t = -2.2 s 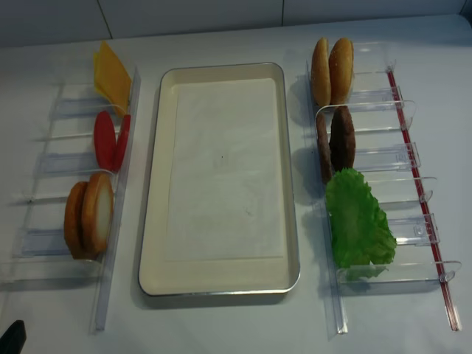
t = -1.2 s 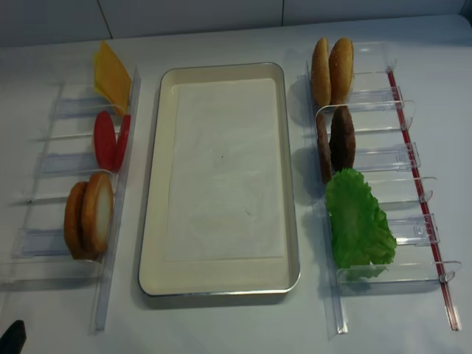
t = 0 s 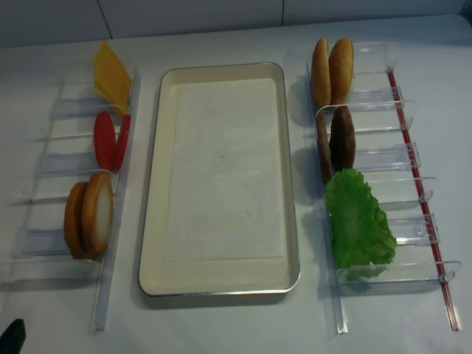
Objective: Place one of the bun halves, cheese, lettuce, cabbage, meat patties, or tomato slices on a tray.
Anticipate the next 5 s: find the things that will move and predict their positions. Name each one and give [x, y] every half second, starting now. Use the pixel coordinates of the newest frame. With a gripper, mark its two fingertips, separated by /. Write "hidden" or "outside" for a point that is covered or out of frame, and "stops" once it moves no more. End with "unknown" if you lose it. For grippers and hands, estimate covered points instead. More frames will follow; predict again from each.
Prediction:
bun half with pale cut face: [97, 213] [97, 213] [97, 213] [97, 213] [97, 213] [97, 213] [97, 213] [96, 213] [105, 205] [144, 173] [190, 163]
brown bun half: [78, 221] [78, 221] [78, 221] [78, 221] [78, 221] [78, 221] [78, 221] [77, 221] [78, 221] [86, 220] [91, 220]
black robot gripper: [22, 320]/[17, 319] [24, 320]/[19, 319] [56, 271]/[45, 271] [90, 223]/[69, 229] [102, 198]/[76, 209] [103, 196]/[79, 205] [108, 199]/[86, 205] [103, 200]/[85, 204] [106, 192]/[92, 195] [138, 158]/[124, 161] [181, 146]/[167, 148]

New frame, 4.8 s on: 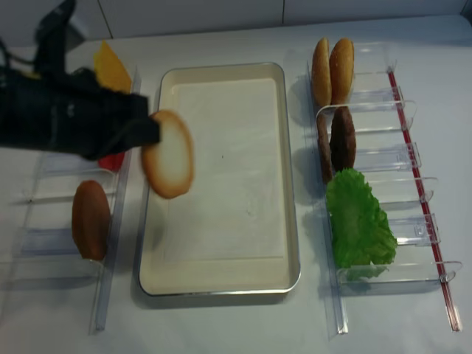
bun half with pale cut face: [167, 154] [225, 176] [232, 197] [229, 203] [226, 209] [223, 217] stops
black robot gripper: [156, 138]/[143, 140] [217, 158]/[204, 161] [224, 179]/[211, 182] [223, 186]/[209, 191] [221, 192]/[207, 200] [220, 200]/[198, 213] [199, 195]/[178, 204] [143, 196]/[126, 205] [71, 217]/[60, 231] [9, 241]/[3, 258] [23, 281]/[17, 290]

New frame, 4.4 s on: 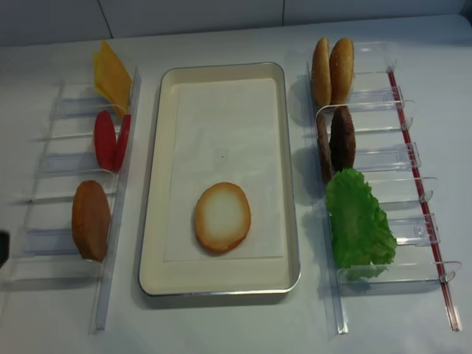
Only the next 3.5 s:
black robot gripper: [7, 236]/[1, 254] [21, 276]/[15, 286] [34, 316]/[29, 318] [34, 328]/[29, 326] [24, 321]/[19, 320] [21, 319]/[15, 319] stops

